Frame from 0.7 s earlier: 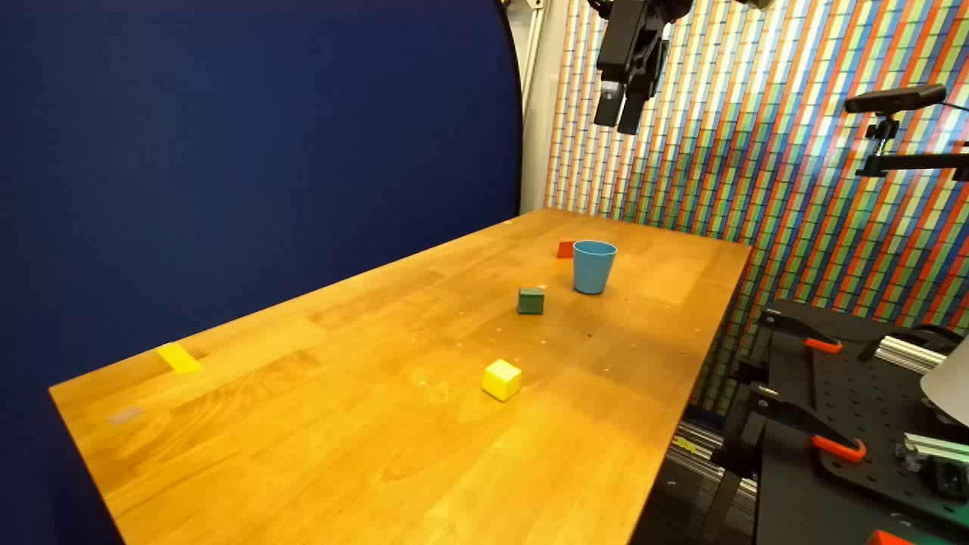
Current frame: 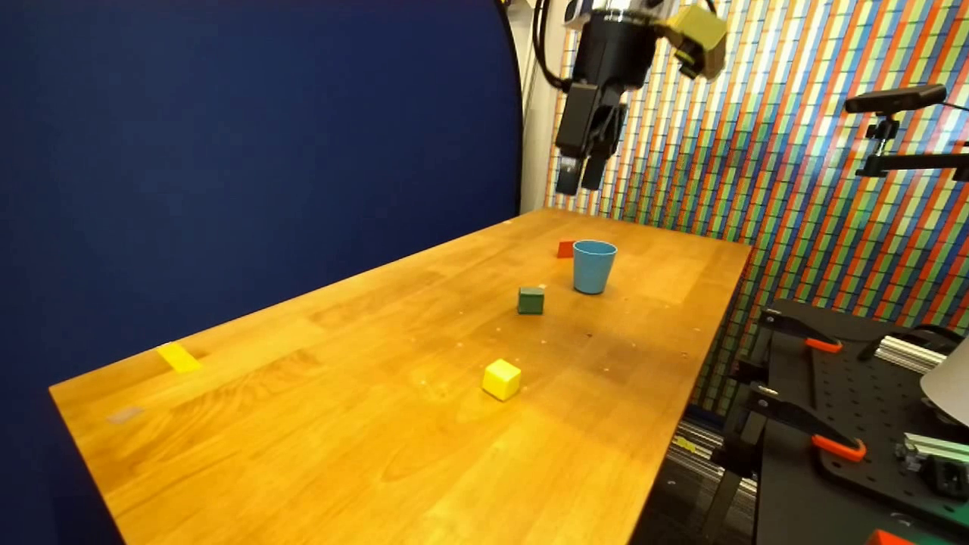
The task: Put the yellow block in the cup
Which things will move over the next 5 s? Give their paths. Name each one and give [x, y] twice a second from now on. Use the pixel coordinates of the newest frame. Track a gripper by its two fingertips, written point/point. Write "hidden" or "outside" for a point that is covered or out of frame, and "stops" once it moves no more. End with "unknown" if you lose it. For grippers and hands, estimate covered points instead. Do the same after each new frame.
yellow block: [501, 380] [501, 380] [501, 380] [514, 376] [521, 377] [516, 386] [511, 395] [496, 419] [488, 431] stops
gripper: [589, 186]/[567, 191] [527, 299]/[506, 326] [501, 360]/[477, 395] [497, 371]/[482, 390] [529, 364]/[528, 365] [561, 351]/[541, 369] [563, 343]/[524, 376] [547, 361]/[505, 399] [536, 380]/[487, 422] [532, 405]/[486, 451] [509, 432]/[481, 470]

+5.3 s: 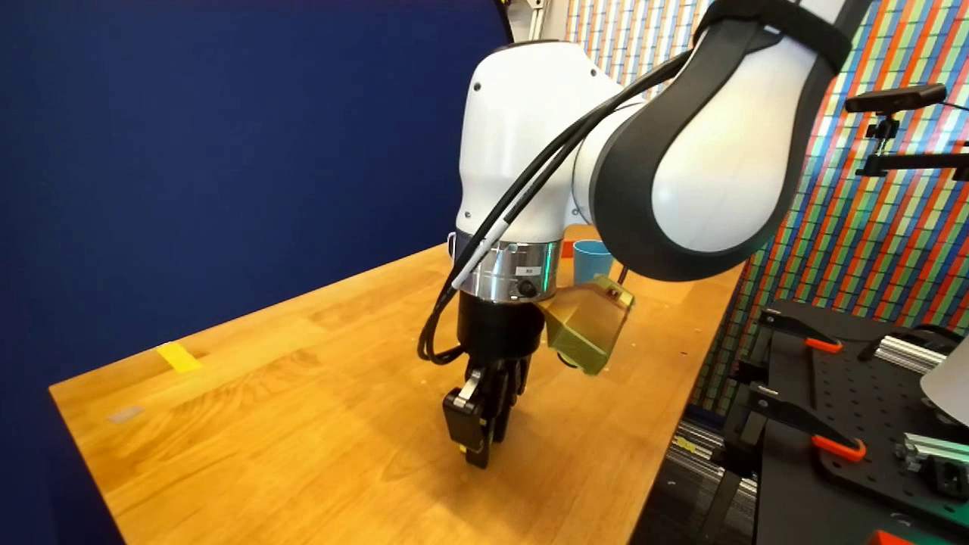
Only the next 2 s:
yellow block: [480, 442] [488, 347] [517, 302] [551, 269] [586, 236]
gripper: [491, 439]/[476, 461] [494, 367]/[480, 382] [535, 243]/[521, 251] [584, 230]/[569, 236] [598, 227]/[577, 235]

